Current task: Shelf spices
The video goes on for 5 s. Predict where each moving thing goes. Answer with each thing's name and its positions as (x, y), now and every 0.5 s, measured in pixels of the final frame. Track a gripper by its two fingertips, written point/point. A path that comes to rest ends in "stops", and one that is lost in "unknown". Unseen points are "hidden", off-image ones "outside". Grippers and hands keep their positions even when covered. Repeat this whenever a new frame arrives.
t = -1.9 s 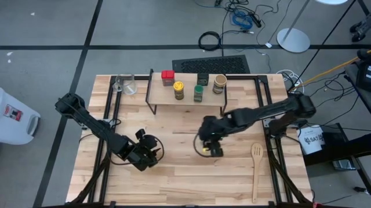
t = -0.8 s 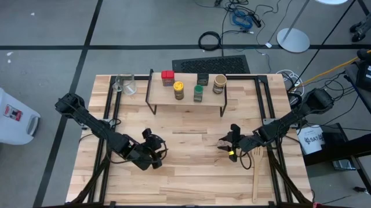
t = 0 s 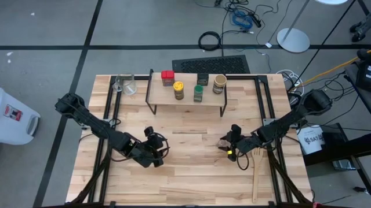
yellow-lidded spice jar: (179, 91) (179, 91) (179, 91) (179, 91) (179, 91) (179, 91) (179, 91) (179, 91) (179, 91) (180, 95) (181, 105)
robot's left gripper: (167, 140)/(170, 147) (169, 136)/(171, 144) (172, 135)/(173, 143) (167, 124)/(170, 132) (168, 98)/(172, 108) (172, 85)/(176, 96) (176, 80)/(180, 91) (177, 81)/(181, 91) (179, 81)/(183, 91) (179, 82)/(183, 91) (180, 88)/(183, 97)
robot's right gripper: (218, 147)/(220, 139) (219, 146)/(221, 138) (216, 144)/(219, 135) (210, 142)/(213, 133) (209, 144)/(212, 135) stops

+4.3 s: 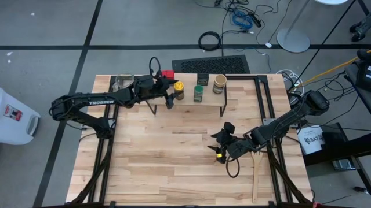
yellow-lidded spice jar: (179, 91) (181, 101) (182, 111) (186, 122) (197, 132) (206, 140) (209, 143) (209, 146) (206, 148) (189, 144) (172, 139)
robot's left gripper: (179, 81)/(183, 91) (180, 85)/(183, 94) (181, 95)/(183, 104) (187, 113)/(187, 124) (198, 123)/(198, 134) (210, 134)/(210, 144) (213, 136)/(212, 146) (216, 140)/(215, 151) (210, 142)/(208, 152) (192, 135)/(191, 145) (172, 131)/(172, 141)
robot's right gripper: (208, 146)/(211, 136) (208, 146)/(211, 136) (208, 146)/(211, 137) (214, 164)/(213, 154) (224, 162)/(224, 152) (224, 159)/(225, 149) (226, 154)/(228, 145) (222, 154)/(224, 144) stops

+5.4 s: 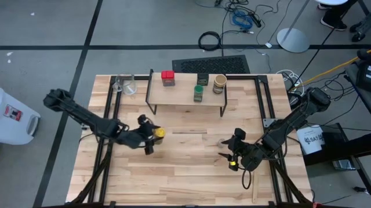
robot's right gripper: (219, 153)/(221, 143) (215, 151)/(218, 141) (215, 151)/(217, 141) (215, 151)/(217, 141) (215, 151)/(217, 141) (215, 151)/(217, 141) (214, 149)/(217, 139) (220, 114)/(225, 102) (224, 90)/(232, 77) (217, 81)/(223, 69) (213, 83)/(219, 71)

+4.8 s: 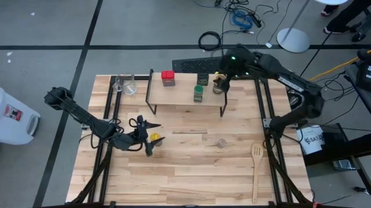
tan-lidded spice jar: (219, 84) (219, 84) (219, 84) (219, 84) (219, 85) (219, 85) (213, 100) (193, 120) (176, 133) (170, 137) (169, 136)
robot's left gripper: (161, 125)/(165, 138) (161, 125)/(165, 138) (161, 125)/(165, 138) (161, 125)/(165, 138) (161, 125)/(165, 138) (161, 125)/(165, 138) (161, 125)/(165, 138) (159, 126)/(162, 139) (148, 119)/(152, 131) (145, 116)/(150, 128) (145, 116)/(150, 128)
robot's right gripper: (214, 81)/(220, 69) (213, 83)/(218, 71) (217, 85)/(222, 73) (217, 87)/(222, 75) (218, 88)/(221, 79) (219, 90)/(222, 81) (212, 102)/(215, 92) (195, 123)/(196, 112) (176, 138)/(175, 127) (171, 142)/(170, 131) (169, 141)/(168, 130)

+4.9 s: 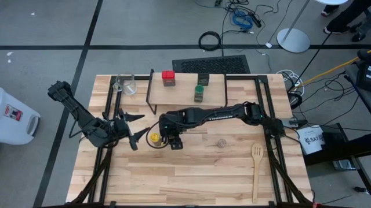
robot's left gripper: (145, 116)/(150, 128) (145, 116)/(150, 128) (145, 116)/(150, 128) (145, 116)/(150, 128) (145, 116)/(150, 128) (145, 115)/(150, 127) (148, 106)/(154, 119) (153, 101)/(158, 114) (153, 96)/(158, 109) (152, 90)/(158, 103) (155, 77)/(161, 89)
robot's right gripper: (168, 141)/(167, 130) (169, 141)/(168, 130) (169, 141)/(168, 131) (169, 142)/(167, 131) (168, 141)/(166, 128) (186, 131)/(186, 117) (200, 115)/(202, 100) (205, 94)/(208, 81) (212, 93)/(213, 80) (210, 96)/(213, 85) (200, 96)/(203, 85)

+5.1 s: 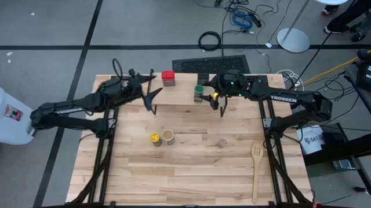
green-lidded spice jar: (198, 94) (198, 93) (198, 93) (202, 108) (207, 123) (210, 133) (213, 135) stops
robot's left gripper: (156, 76)/(163, 87) (163, 78)/(169, 90) (163, 78)/(169, 90) (164, 78)/(169, 90) (165, 79)/(170, 91) (165, 76)/(170, 88) (167, 77)/(172, 89) (172, 79)/(176, 90) (172, 78)/(176, 90) (183, 67)/(187, 80) (195, 64)/(198, 75)
robot's right gripper: (199, 96)/(203, 85) (196, 97)/(199, 86) (195, 97)/(197, 87) (196, 97)/(197, 91) (205, 127)/(205, 120) (207, 137)/(208, 130) (211, 137)/(212, 130) (210, 138)/(211, 131) (210, 140)/(211, 131) (213, 136)/(214, 127) (215, 139)/(216, 130)

